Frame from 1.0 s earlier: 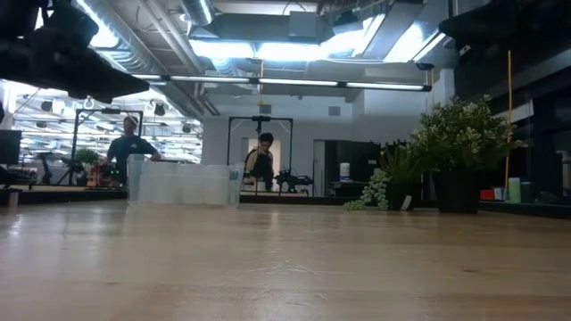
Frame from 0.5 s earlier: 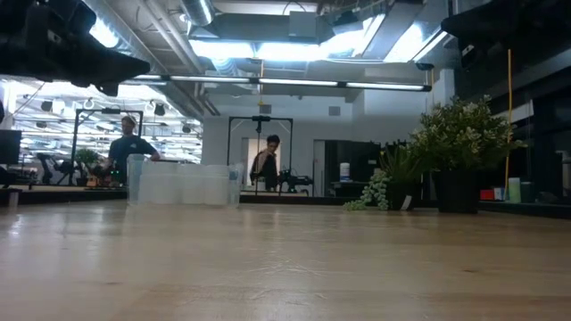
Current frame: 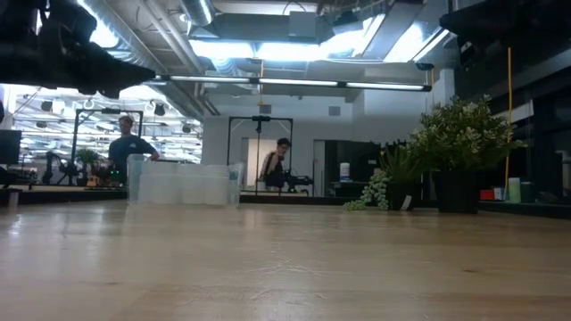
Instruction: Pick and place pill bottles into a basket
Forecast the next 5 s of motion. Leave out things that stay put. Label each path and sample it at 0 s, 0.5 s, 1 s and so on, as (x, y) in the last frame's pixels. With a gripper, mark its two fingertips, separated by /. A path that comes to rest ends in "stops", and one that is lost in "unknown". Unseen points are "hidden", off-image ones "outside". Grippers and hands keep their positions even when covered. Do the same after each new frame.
robot's right gripper: (444, 20)/(444, 21) (443, 45)/(443, 45) (453, 58)/(452, 59) (467, 64)/(466, 65) (468, 73)/(467, 73) (503, 52)/(502, 52) (484, 59)/(483, 59) (482, 60)/(481, 61) (469, 69)/(469, 69) stops

